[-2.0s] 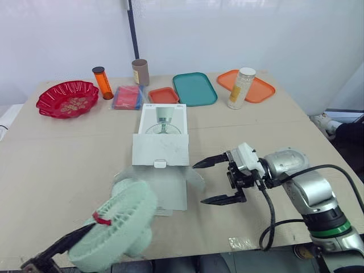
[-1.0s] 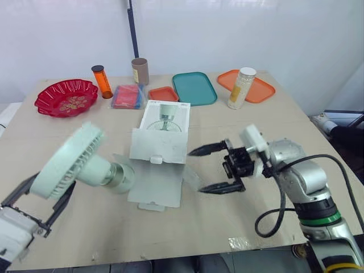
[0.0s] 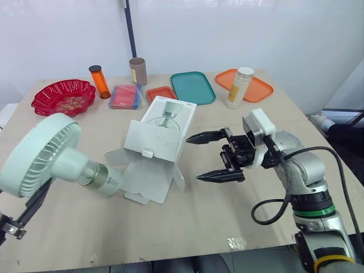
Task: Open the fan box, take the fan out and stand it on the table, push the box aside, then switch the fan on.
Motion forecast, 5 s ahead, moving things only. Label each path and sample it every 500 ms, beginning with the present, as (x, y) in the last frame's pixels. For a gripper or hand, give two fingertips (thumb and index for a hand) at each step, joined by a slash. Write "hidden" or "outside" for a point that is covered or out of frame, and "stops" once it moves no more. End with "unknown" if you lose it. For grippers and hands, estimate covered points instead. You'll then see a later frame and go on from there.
mint green desk fan: (55, 163) (39, 148) (44, 143) (44, 144) (59, 134) (66, 129) (65, 125) stops
left gripper: (13, 173)/(52, 177) (0, 159)/(30, 163) (14, 155)/(42, 156) (18, 156)/(44, 156) (35, 145)/(61, 144) (43, 136)/(69, 133) (33, 139)/(64, 137) (34, 143)/(67, 144) (76, 153)/(102, 161) (118, 162)/(137, 177) (128, 167)/(145, 184)
right gripper: (185, 141)/(196, 177) (183, 139)/(193, 175) (183, 140)/(192, 176) (182, 142)/(191, 179) (181, 143)/(189, 180) (181, 143)/(188, 181) (182, 144)/(189, 182) (184, 146)/(190, 182) (190, 152)/(189, 182) (196, 158)/(188, 183) (195, 157)/(189, 175)
human hand: outside (354, 118)/(354, 130) outside outside outside (353, 113)/(350, 122) (351, 113)/(349, 123) (350, 112)/(348, 122) (349, 107)/(347, 117) (348, 102)/(346, 111) (351, 101)/(349, 110)

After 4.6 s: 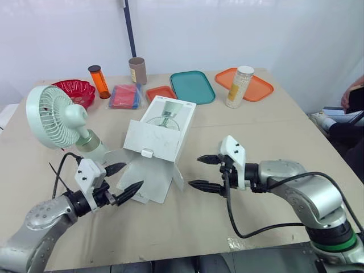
white cardboard fan box: (160, 143) (163, 141) (165, 139) (168, 137) (161, 135) (156, 137) (172, 138) (217, 132) (246, 135) stops
left gripper: (127, 164)/(144, 181) (129, 167)/(145, 185) (130, 171)/(147, 189) (132, 174)/(148, 193) (131, 173)/(148, 192) (131, 172)/(147, 190) (131, 171)/(147, 189) (133, 169)/(149, 188) (136, 168)/(150, 188) (134, 169)/(148, 188) (113, 165)/(134, 180)
right gripper: (197, 159)/(188, 183) (195, 156)/(189, 173) (193, 153)/(191, 164) (191, 150)/(192, 155) (181, 147)/(183, 152) (179, 145)/(180, 150) (199, 142)/(200, 147) (244, 139)/(245, 143) (275, 152)/(271, 157) (281, 155)/(261, 169) (237, 145)/(224, 164)
human hand: (348, 101)/(346, 110) (352, 101)/(350, 110) (356, 101)/(353, 110) (360, 101)/(357, 110) (356, 113)/(354, 124) (355, 109)/(353, 120) (353, 111)/(351, 122) (354, 113)/(353, 124) (362, 119)/(359, 129) outside outside

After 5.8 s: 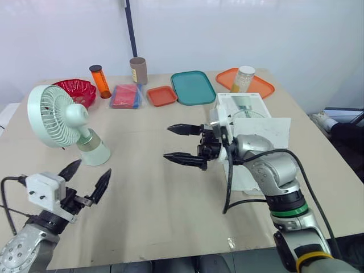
mint green desk fan: (64, 123) (64, 123) (64, 123) (65, 123) (81, 121) (108, 116) (111, 115) (113, 114) (113, 117) stops
left gripper: (81, 159)/(111, 168) (47, 148)/(81, 148) (44, 135)/(74, 132) (45, 129)/(70, 126) (61, 127)/(85, 124) (86, 122)/(111, 120) (90, 120)/(114, 119) (94, 119)/(118, 118) (93, 122)/(117, 121) (92, 123)/(120, 125) (91, 124)/(123, 130)
right gripper: (167, 129)/(163, 155) (163, 125)/(158, 152) (163, 125)/(158, 153) (165, 125)/(159, 153) (160, 118)/(153, 145) (149, 111)/(137, 135) (141, 117)/(129, 137) (134, 119)/(123, 134) (131, 120)/(122, 132) (130, 123)/(123, 132) (128, 126)/(124, 131)
human hand: outside outside outside outside outside outside outside (353, 139)/(351, 151) (345, 131)/(344, 142) stops

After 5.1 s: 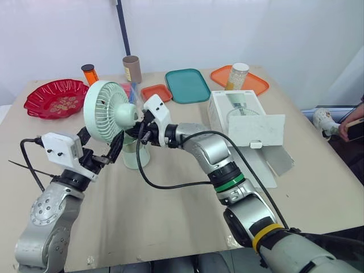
mint green desk fan: (114, 119) (125, 115) (136, 111) (146, 109) (148, 116) (150, 122) (149, 146) stops
left gripper: (91, 125)/(123, 130) (76, 132)/(104, 139) (58, 139)/(85, 146) (44, 145)/(70, 153) (57, 149)/(82, 158) (70, 152)/(94, 163) (91, 155)/(109, 167) (111, 164)/(116, 168) (135, 169)/(138, 172) (144, 171)/(147, 174) (147, 173)/(150, 175)
right gripper: (127, 127)/(125, 131) (137, 122)/(134, 126) (146, 119)/(144, 123) (155, 116)/(153, 120) (157, 124)/(154, 128) (159, 131)/(156, 135) (159, 150)/(158, 156) stops

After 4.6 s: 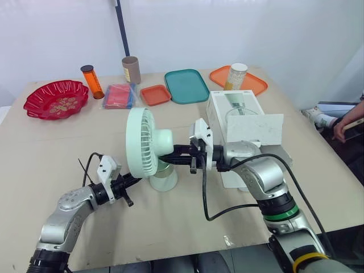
mint green desk fan: (150, 148) (148, 148) (148, 148) (148, 148) (148, 148) (156, 136) (158, 138) (145, 124) (132, 119) (127, 127) (125, 131)
left gripper: (146, 172)/(148, 174) (148, 173)/(151, 175) (148, 173)/(151, 175) (148, 173)/(151, 175) (147, 173)/(150, 175) (112, 161)/(114, 163) (104, 156)/(119, 168) (94, 165)/(114, 179) (90, 174)/(111, 187) (91, 173)/(112, 186) (94, 174)/(115, 187)
right gripper: (159, 152)/(158, 158) (159, 152)/(157, 158) (159, 152)/(157, 158) (159, 152)/(157, 158) (159, 152)/(157, 158) (165, 142)/(163, 147) (166, 144)/(164, 149) (155, 133)/(153, 138) (143, 126)/(141, 131) (139, 133)/(137, 138) (137, 133)/(135, 146)

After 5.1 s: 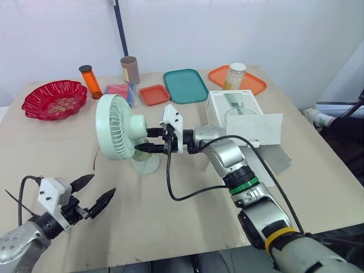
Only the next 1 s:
left gripper: (94, 175)/(115, 188) (96, 173)/(117, 187) (94, 158)/(115, 175)
right gripper: (137, 132)/(134, 147) (149, 130)/(142, 156) (185, 125)/(177, 150)

